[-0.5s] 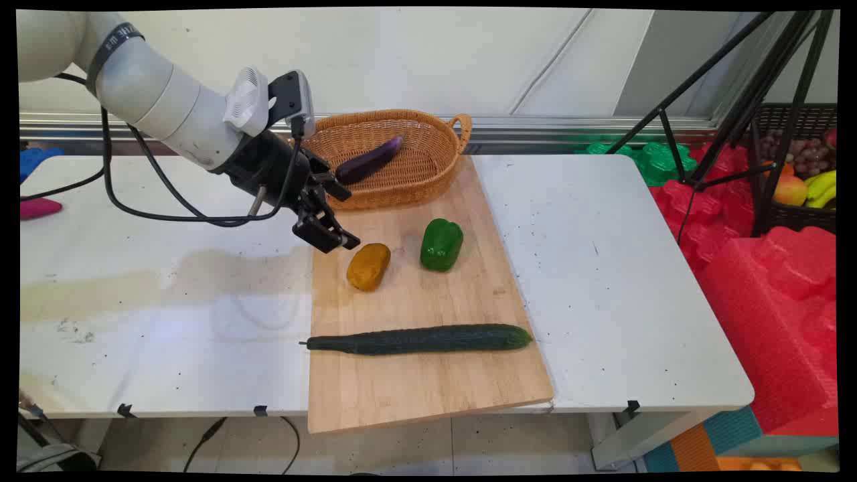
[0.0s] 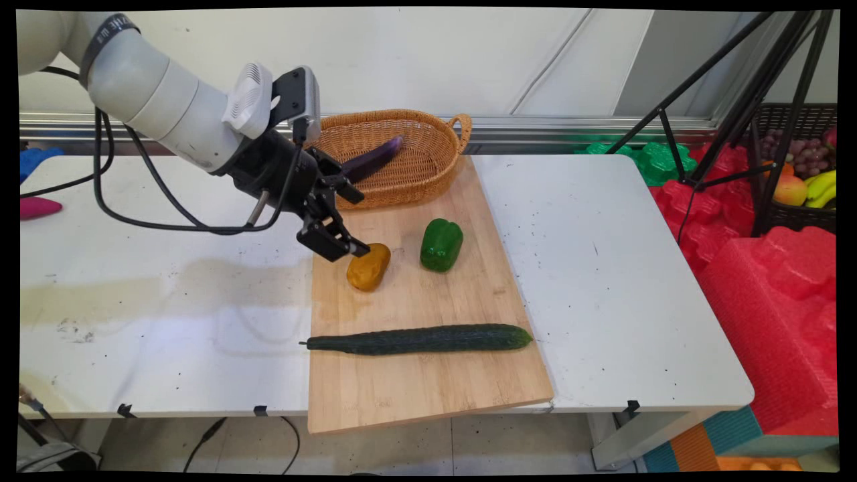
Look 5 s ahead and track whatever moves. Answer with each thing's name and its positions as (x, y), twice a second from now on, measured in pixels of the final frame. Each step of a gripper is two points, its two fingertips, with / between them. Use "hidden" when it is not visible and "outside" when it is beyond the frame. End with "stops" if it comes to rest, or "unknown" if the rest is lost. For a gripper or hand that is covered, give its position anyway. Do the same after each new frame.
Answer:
long green cucumber: (420, 340) (420, 340) (420, 340) (420, 340) (420, 340) (421, 338) (424, 328) (432, 281) (436, 209) (421, 132) (410, 124)
robot gripper: (367, 250)/(360, 198) (383, 287)/(379, 230) (400, 321)/(397, 261) (416, 339)/(411, 281) (432, 356)/(426, 300) (442, 358)/(436, 314) (444, 340)/(441, 316) (451, 290)/(447, 267) (456, 215)/(449, 193) (442, 136)/(432, 116) (429, 127)/(419, 110)

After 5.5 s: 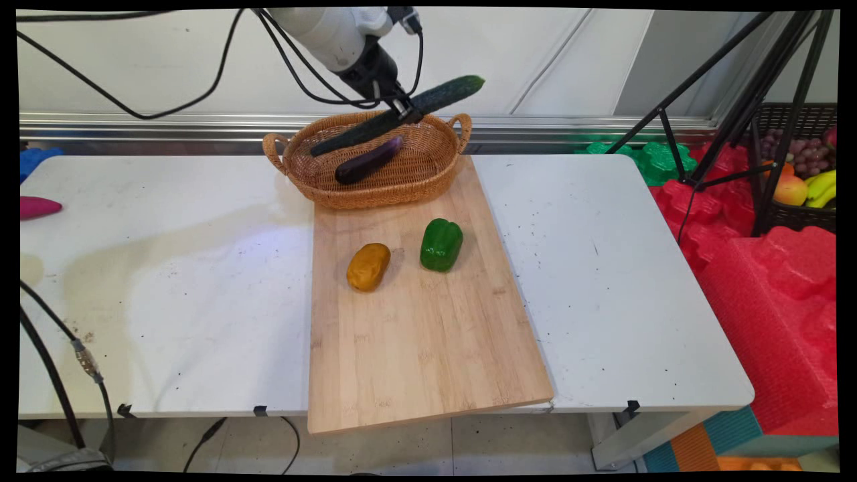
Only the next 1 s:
long green cucumber: (399, 115) (395, 131) (391, 147)
robot gripper: (414, 118)/(406, 103) (410, 135)/(402, 119) (406, 152)/(399, 135)

